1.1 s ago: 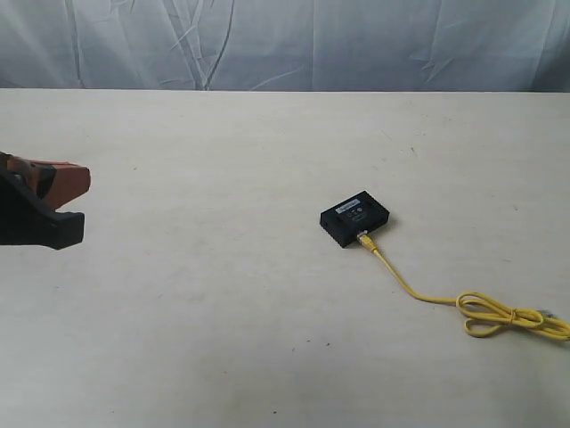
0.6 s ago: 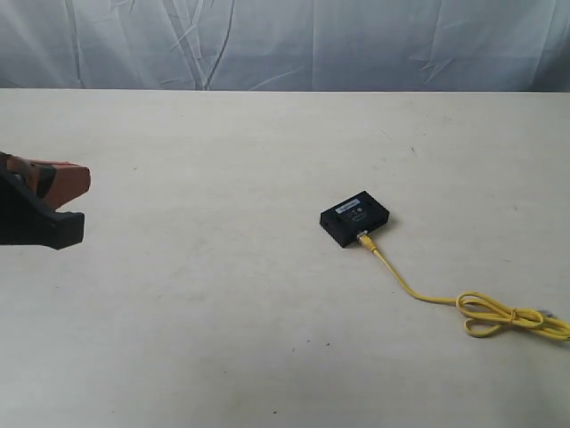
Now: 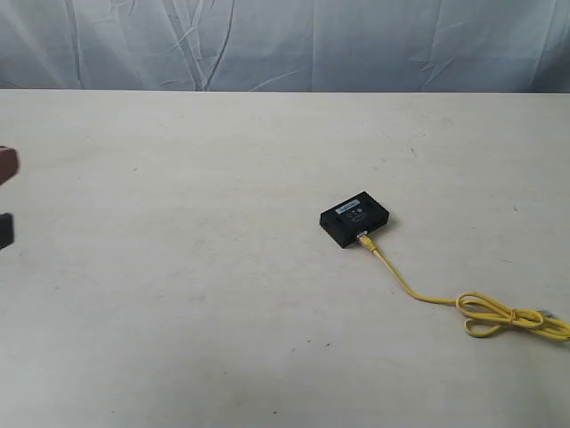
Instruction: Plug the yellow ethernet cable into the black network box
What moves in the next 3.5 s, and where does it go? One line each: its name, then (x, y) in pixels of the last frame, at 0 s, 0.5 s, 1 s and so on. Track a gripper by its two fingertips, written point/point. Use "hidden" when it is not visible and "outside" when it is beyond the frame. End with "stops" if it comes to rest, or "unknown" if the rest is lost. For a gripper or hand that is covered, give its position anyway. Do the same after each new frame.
robot's left gripper: (9, 161)/(9, 161) outside outside outside stops

